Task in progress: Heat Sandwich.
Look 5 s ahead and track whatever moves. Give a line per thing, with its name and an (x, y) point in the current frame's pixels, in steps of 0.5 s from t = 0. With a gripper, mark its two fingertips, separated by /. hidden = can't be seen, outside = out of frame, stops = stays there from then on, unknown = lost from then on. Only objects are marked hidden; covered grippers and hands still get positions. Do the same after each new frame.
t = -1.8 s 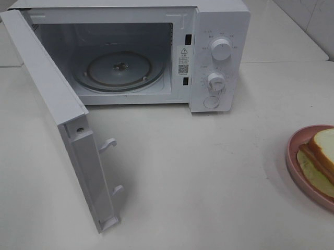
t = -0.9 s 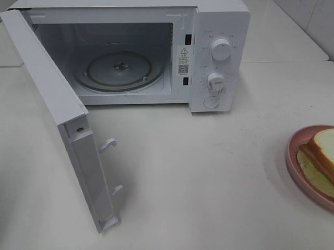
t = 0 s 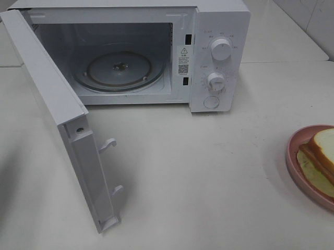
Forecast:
white microwave door: (58, 114) (58, 114) (64, 111) (93, 93) (104, 76) (107, 67) (107, 65) stops
left gripper: outside outside (32, 83)/(34, 120) (75, 72)/(87, 106) (109, 60)/(131, 89) (130, 49)/(159, 71) (151, 50)/(180, 69) (161, 52)/(189, 70) (169, 65)/(188, 83) (177, 84)/(185, 98) (153, 107)/(158, 118)

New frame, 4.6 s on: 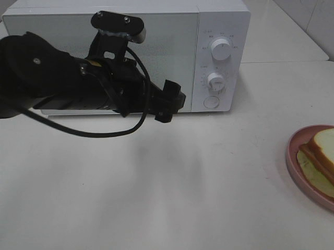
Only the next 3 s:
left gripper: (179, 89)/(184, 99) (146, 112)/(152, 123) (37, 97)/(38, 105) outside outside outside outside

